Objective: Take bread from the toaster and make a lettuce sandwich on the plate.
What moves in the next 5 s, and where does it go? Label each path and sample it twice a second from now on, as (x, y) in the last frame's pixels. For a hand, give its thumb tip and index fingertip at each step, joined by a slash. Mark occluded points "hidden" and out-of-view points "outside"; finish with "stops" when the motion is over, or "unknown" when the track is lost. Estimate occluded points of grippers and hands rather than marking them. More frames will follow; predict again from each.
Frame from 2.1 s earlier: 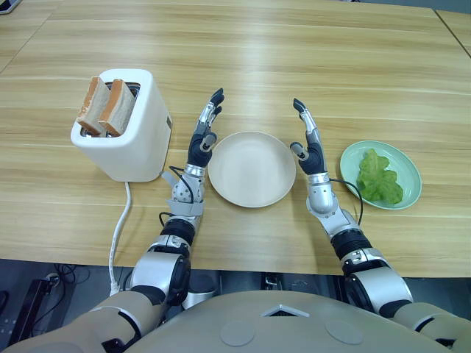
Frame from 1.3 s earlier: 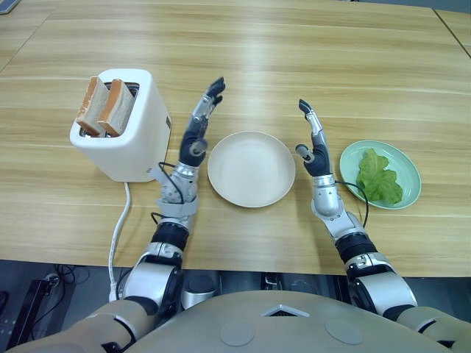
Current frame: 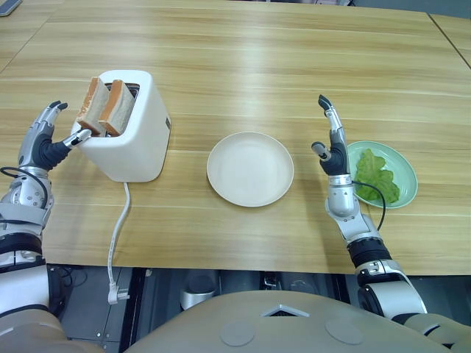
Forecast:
white bread slice: (97, 111) (97, 111) (97, 111) (99, 110) (98, 108) (83, 93) (63, 78) (88, 62) (166, 75) (218, 131) (250, 166)
left robot hand: (88, 132)/(58, 103) (99, 129)/(71, 96) (96, 122)/(81, 104) (96, 120)/(85, 105) (93, 117)/(84, 103) (71, 92)/(58, 78) (40, 58)/(24, 47) (58, 21)/(48, 16) (145, 29)/(138, 29) (216, 100)/(216, 97) (259, 144)/(263, 137)
right robot hand: (314, 146)/(321, 96) (313, 147)/(319, 99) (313, 147)/(319, 99) (313, 147)/(319, 99) (313, 147)/(319, 99) (312, 147)/(318, 99) (312, 147)/(318, 99) (325, 145)/(333, 97) (347, 152)/(361, 108) (352, 176)/(374, 144) (360, 189)/(382, 165)

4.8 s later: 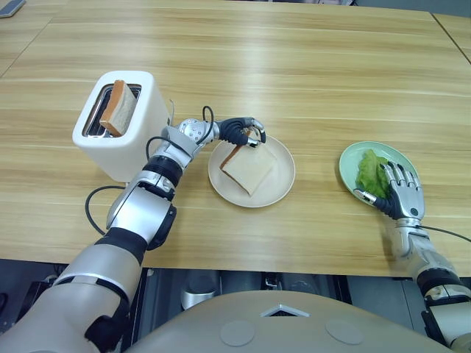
white bread slice: (249, 164) (252, 168) (255, 172) (256, 173) (254, 173) stops
green lettuce leaf: (378, 178) (379, 174) (381, 171) (352, 163) (304, 154) (256, 144) (244, 160) (240, 161) stops
left robot hand: (258, 143)/(263, 138) (261, 146)/(263, 136) (264, 149)/(263, 133) (238, 136)/(237, 103) (192, 112)/(194, 53) (147, 88)/(151, 3) (112, 110)/(88, 60) (109, 130)/(80, 90) (110, 128)/(95, 106) (113, 123)/(99, 104) (113, 116)/(99, 99)
right robot hand: (355, 191)/(382, 165) (366, 186)/(383, 166) (377, 181)/(383, 167) (354, 173)/(355, 162) (309, 164)/(306, 152) (263, 155)/(258, 143) (249, 174)/(247, 158) (241, 192)/(244, 147) stops

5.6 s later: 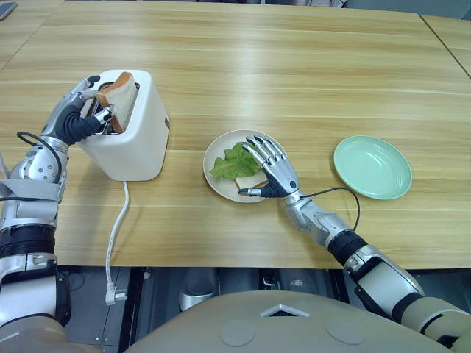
white bread slice: (119, 104) (110, 94) (101, 84) (88, 60) (114, 51) (200, 78) (220, 112) (239, 147) (246, 161) (244, 163) (242, 164)
green lettuce leaf: (240, 161) (240, 161) (240, 161) (240, 161) (240, 161) (240, 161) (239, 164) (238, 166) (237, 167) (235, 168) (233, 168)
left robot hand: (113, 107)/(99, 94) (96, 86)/(85, 75) (80, 64)/(70, 55) (55, 39)/(46, 29) (74, 29)/(67, 17) (174, 54)/(172, 40) (203, 88)/(203, 78) (232, 122)/(233, 115) (245, 126)/(244, 119) (247, 111)/(242, 100) (249, 96)/(241, 82)
right robot hand: (239, 192)/(244, 146) (238, 192)/(243, 146) (238, 193)/(242, 146) (239, 191)/(244, 145) (256, 180)/(266, 133) (296, 157)/(318, 109) (284, 172)/(301, 122) (271, 187)/(284, 135) (261, 198)/(270, 147) (253, 207)/(257, 159) (244, 216)/(244, 170)

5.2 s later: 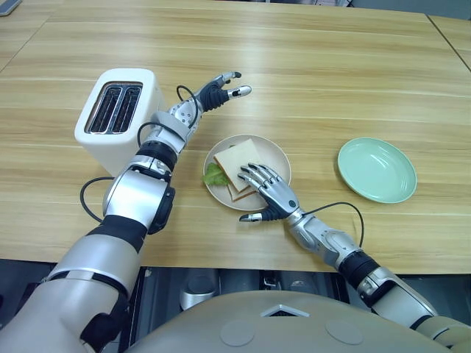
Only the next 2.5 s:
white bread slice: (246, 176) (247, 177) (247, 177) (248, 174) (250, 154) (252, 134)
white bread slice: (241, 165) (242, 166) (244, 166) (246, 163) (247, 143) (249, 123)
green lettuce leaf: (232, 168) (232, 169) (233, 170) (234, 167) (237, 148) (240, 129)
round beige plate: (247, 172) (248, 173) (248, 173) (248, 169) (250, 149) (251, 129)
left robot hand: (249, 90)/(240, 74) (239, 139)/(235, 127) (228, 188)/(231, 180) (220, 218)/(227, 214) (221, 173)/(227, 169) (222, 127)/(227, 124)
right robot hand: (241, 219)/(239, 175) (246, 224)/(244, 193) (251, 229)/(248, 212) (257, 224)/(255, 218) (270, 182)/(270, 176) (283, 140)/(286, 134)

